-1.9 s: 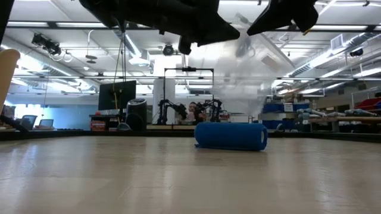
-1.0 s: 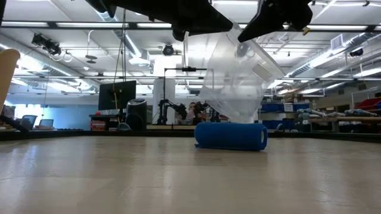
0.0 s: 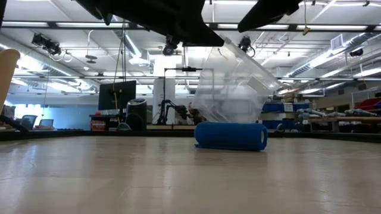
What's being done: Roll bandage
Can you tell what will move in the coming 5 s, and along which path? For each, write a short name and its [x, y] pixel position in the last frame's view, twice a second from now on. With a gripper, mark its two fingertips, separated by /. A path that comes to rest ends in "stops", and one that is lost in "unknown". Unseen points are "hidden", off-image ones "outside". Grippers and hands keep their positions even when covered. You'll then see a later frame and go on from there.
clear plastic zip bag: [235, 87] [235, 85] [238, 83] [236, 84] [236, 84] [236, 82] [235, 81] [233, 80] stops
robot's left gripper: [223, 42]/[223, 42] [224, 41]/[224, 41] [225, 38]/[225, 38] [225, 38]/[225, 38] [225, 38]/[225, 38] [226, 36]/[226, 36] [227, 35]/[227, 35] [225, 37]/[225, 37] [224, 31]/[224, 31] [224, 29]/[224, 29] [214, 31]/[214, 31]
robot's right gripper: [241, 27]/[240, 29] [231, 35]/[231, 37] [231, 40]/[231, 40] [237, 44]/[237, 44] [241, 46]/[241, 46] [237, 30]/[236, 34] [231, 34]/[231, 35] [239, 44]/[239, 44] [261, 60]/[261, 61] [278, 71]/[278, 72] [273, 38]/[271, 40]

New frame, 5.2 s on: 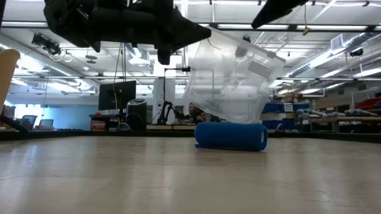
clear plastic zip bag: [232, 78] [230, 76] [233, 75] [226, 75] [225, 75] [228, 76] [231, 77] [230, 77] [233, 77] [236, 76] [239, 76]
robot's right gripper: [255, 24]/[254, 26] [236, 36]/[236, 36] [238, 31]/[238, 31] [238, 42]/[238, 42] [235, 41]/[235, 41] [248, 50]/[246, 49] [253, 38]/[249, 41] [245, 38]/[242, 39] [244, 41]/[241, 43] [239, 56]/[235, 59] [242, 46]/[242, 46]

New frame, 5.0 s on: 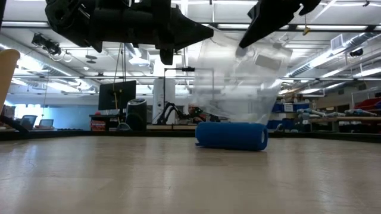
clear plastic zip bag: [239, 76] [242, 73] [243, 72] [244, 76] [239, 81] [240, 80] [238, 81] [235, 81] [233, 80] [231, 76] [228, 72]
robot's left gripper: [213, 32]/[213, 32] [212, 34]/[213, 31] [223, 29]/[223, 29] [221, 38]/[221, 38] [221, 40]/[221, 40] [221, 40]/[221, 40] [221, 40]/[221, 40] [221, 39]/[221, 39] [221, 38]/[221, 38] [222, 31]/[222, 31] [223, 28]/[223, 28]
robot's right gripper: [242, 46]/[242, 46] [243, 41]/[243, 41] [243, 40]/[243, 40] [246, 31]/[244, 32] [247, 37]/[247, 37] [242, 36]/[242, 36] [244, 36]/[244, 36] [242, 39]/[242, 39] [241, 41]/[241, 41] [241, 37]/[241, 37] [240, 37]/[240, 37]

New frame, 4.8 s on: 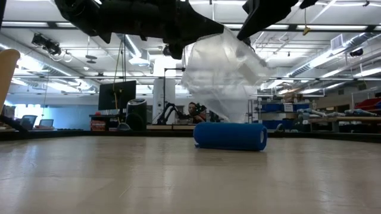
clear plastic zip bag: [226, 73] [232, 71] [231, 71] [228, 72] [240, 70] [246, 68] [246, 69] [243, 70] [237, 71] [234, 80] [236, 81]
robot's left gripper: [223, 29]/[223, 28] [223, 25]/[223, 25] [223, 25]/[223, 25] [223, 25]/[223, 25] [223, 26]/[223, 26] [223, 26]/[223, 26] [223, 27]/[223, 26] [223, 27]/[223, 26] [223, 26]/[223, 26] [221, 39]/[221, 39] [226, 39]/[226, 39]
robot's right gripper: [240, 38]/[240, 38] [241, 35]/[241, 35] [242, 35]/[241, 35] [241, 37]/[241, 37] [242, 27]/[242, 27] [245, 24]/[244, 24] [245, 22]/[245, 23] [246, 26]/[246, 26] [243, 38]/[241, 39] [245, 43]/[244, 43] [244, 43]/[243, 44]

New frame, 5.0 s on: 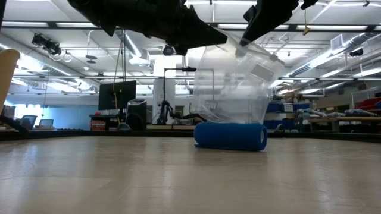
clear plastic zip bag: [236, 81] [240, 80] [236, 76] [235, 79] [224, 78] [216, 77] [222, 75] [224, 58] [225, 59] [220, 58] [214, 60]
robot's left gripper: [226, 39]/[226, 39] [227, 37]/[227, 37] [227, 35]/[227, 35] [224, 38]/[224, 38] [215, 42]/[215, 42] [216, 38]/[216, 38] [217, 35]/[217, 35] [223, 18]/[223, 18] [228, 15]/[228, 15] stops
robot's right gripper: [244, 43]/[242, 44] [242, 50]/[240, 50] [244, 42]/[238, 40] [239, 52]/[237, 53] [231, 52]/[229, 54] [226, 51]/[224, 53] [233, 48]/[227, 48] [232, 44]/[232, 44] [231, 34]/[230, 34] [230, 40]/[228, 40] [234, 46]/[227, 47]

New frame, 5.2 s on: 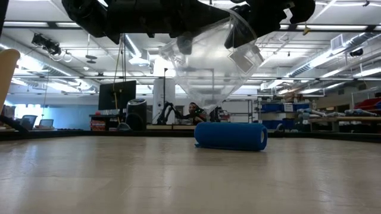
clear plastic zip bag: [212, 60] [229, 84] [229, 80] [224, 67] [219, 55] [221, 51] [220, 50] [220, 51] [219, 51] [217, 48] [215, 43]
robot's left gripper: [229, 15]/[229, 14] [223, 44]/[223, 43] [202, 35]/[202, 35] [195, 18]/[195, 18] [194, 14]/[194, 14] [194, 12]/[194, 12] [194, 14]/[194, 14] [195, 23]/[195, 18] [195, 22]/[194, 16] [183, 30]/[183, 23] [181, 22]/[180, 15]
robot's right gripper: [234, 46]/[227, 47] [247, 31]/[240, 33] [262, 20]/[256, 25] [263, 21]/[260, 26] [262, 19]/[260, 27] [264, 20]/[261, 27] [245, 22]/[245, 22] [248, 20]/[248, 20] [249, 20]/[249, 20] [250, 19]/[250, 19] [252, 14]/[252, 14]

